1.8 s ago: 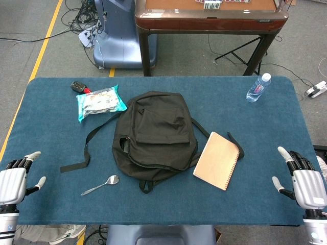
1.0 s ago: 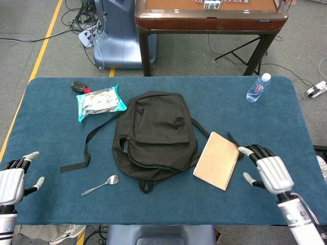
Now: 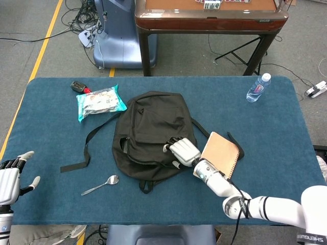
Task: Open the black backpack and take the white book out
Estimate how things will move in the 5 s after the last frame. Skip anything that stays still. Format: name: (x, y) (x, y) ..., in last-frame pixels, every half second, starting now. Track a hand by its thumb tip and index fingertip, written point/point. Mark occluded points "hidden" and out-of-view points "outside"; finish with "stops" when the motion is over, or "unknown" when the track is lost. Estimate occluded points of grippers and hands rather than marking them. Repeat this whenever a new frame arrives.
left robot hand: (39, 177)/(34, 152) (40, 174)/(36, 149) (49, 169)/(46, 144) (51, 168)/(48, 142) (57, 164)/(56, 139) (102, 157)/(106, 139) (134, 155)/(141, 141) (147, 154)/(155, 140) (149, 157)/(159, 139) (149, 159)/(161, 137) (157, 157)/(168, 132)
right robot hand: (174, 163)/(164, 150) (170, 153)/(165, 143) (171, 143)/(167, 136) (172, 135)/(167, 127) (173, 125)/(169, 118) (174, 117)/(172, 110) (175, 115)/(173, 108) (176, 116)/(173, 109) (177, 118)/(175, 111) (178, 120)/(176, 112) (179, 120)/(177, 113)

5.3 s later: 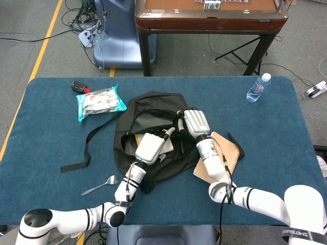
white book with yellow spine: (153, 139) (153, 139) (153, 139) (153, 139) (153, 138) (150, 134) (151, 131) (149, 131) (138, 132) (118, 126) (104, 113)
left robot hand: (165, 155)/(174, 128) (173, 167)/(182, 145) (161, 163)/(171, 137) (153, 158)/(164, 136) (149, 155)/(159, 136) (143, 147)/(151, 132) (145, 142)/(152, 129) (145, 139)/(148, 130) (128, 141)/(130, 134) (106, 131)/(106, 124) (103, 123)/(102, 116)
right robot hand: (180, 119)/(178, 112) (182, 120)/(180, 113) (181, 120)/(180, 113) (182, 121)/(181, 113) (183, 121)/(182, 114) (182, 121)/(180, 114) (182, 121)/(180, 113) (183, 121)/(182, 114) (182, 129)/(179, 120) (179, 148)/(173, 132) (194, 152)/(186, 122)

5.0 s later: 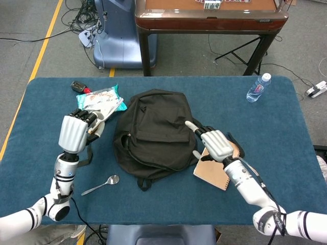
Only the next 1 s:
white book with yellow spine: (104, 113) (132, 136) (132, 144)
left robot hand: (103, 123)/(102, 116) (134, 147)/(133, 123) (104, 146)/(98, 115)
right robot hand: (194, 152)/(186, 122) (218, 145)/(215, 114) (238, 146)/(235, 123)

